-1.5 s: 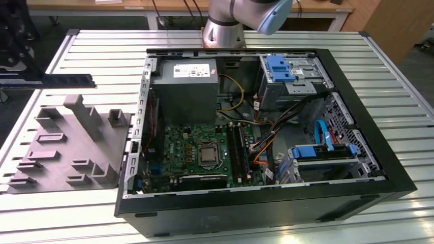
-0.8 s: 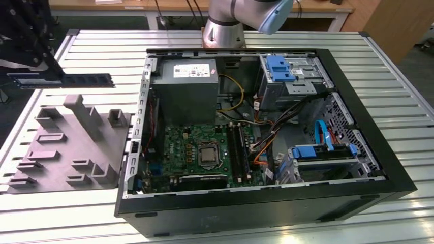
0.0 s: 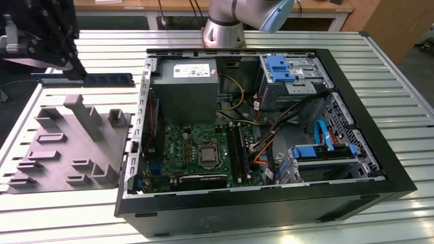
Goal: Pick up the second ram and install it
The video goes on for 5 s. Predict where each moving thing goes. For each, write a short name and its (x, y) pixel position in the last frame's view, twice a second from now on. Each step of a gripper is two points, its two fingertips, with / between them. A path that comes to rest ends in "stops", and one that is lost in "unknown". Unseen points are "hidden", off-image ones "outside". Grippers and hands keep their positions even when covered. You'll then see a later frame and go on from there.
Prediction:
blue RAM stick: (84, 81) (98, 80) (112, 80) (125, 80) (135, 81) (145, 81) (155, 82) (165, 83) (175, 84) (182, 85) (188, 86)
gripper: (83, 86)/(82, 87) (96, 86)/(96, 87) (111, 86)/(111, 87) (124, 85)/(124, 86) (139, 85)/(139, 86) (150, 85)/(150, 86) (152, 86)/(152, 87) (161, 88)/(161, 89) (172, 89)/(171, 89) (180, 89)/(180, 90) (185, 91)/(185, 92)

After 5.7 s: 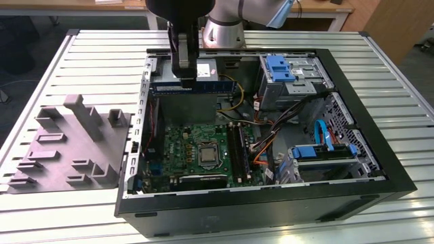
blue RAM stick: (193, 88) (193, 90) (193, 92) (194, 96) (195, 99) (197, 102) (200, 104) (203, 107) (205, 108) stops
gripper: (190, 92)/(190, 93) (190, 92)/(190, 93) (190, 96)/(190, 97) (191, 99)/(191, 100) (193, 103)/(193, 104) (195, 106)/(195, 106) (198, 108)/(198, 109) (201, 110)/(201, 111) (203, 112)/(203, 112) stops

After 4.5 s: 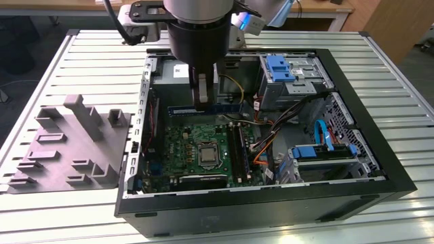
blue RAM stick: (205, 110) (205, 111) (205, 112) (205, 114) (205, 116) (205, 118) (205, 119) stops
gripper: (203, 113)/(203, 114) (203, 114)/(203, 115) (203, 114)/(203, 115) (203, 117)/(203, 118) (203, 119)/(203, 120) (203, 121)/(203, 122) stops

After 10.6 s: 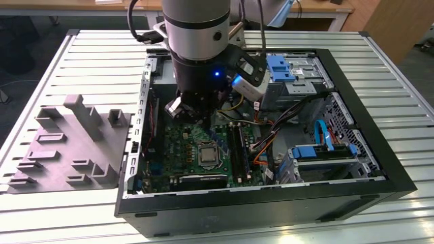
blue RAM stick: (207, 129) (207, 131) (207, 131) (206, 131) (206, 132) (205, 132) (205, 133) (207, 133) (212, 133) (215, 133) (220, 133)
gripper: (207, 130)/(206, 130) (207, 131)/(206, 131) (207, 131)/(206, 132) (207, 132)/(206, 132) (207, 133)/(206, 133) (207, 133)/(206, 133) (207, 134)/(206, 134) (208, 134)/(207, 134) (214, 133)/(213, 134) (217, 133)/(216, 133) (221, 133)/(220, 133)

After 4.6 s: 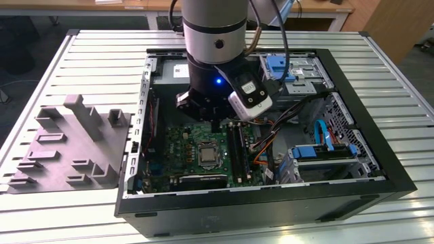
blue RAM stick: (216, 133) (222, 133) (228, 133) (233, 133) (238, 134) (238, 134) (238, 134) (239, 134) stops
gripper: (218, 133)/(217, 133) (222, 133)/(221, 133) (228, 133)/(227, 133) (233, 133)/(232, 133) (238, 133)/(237, 133) (238, 133)/(237, 133) (238, 133)/(238, 133) (239, 133)/(238, 133) stops

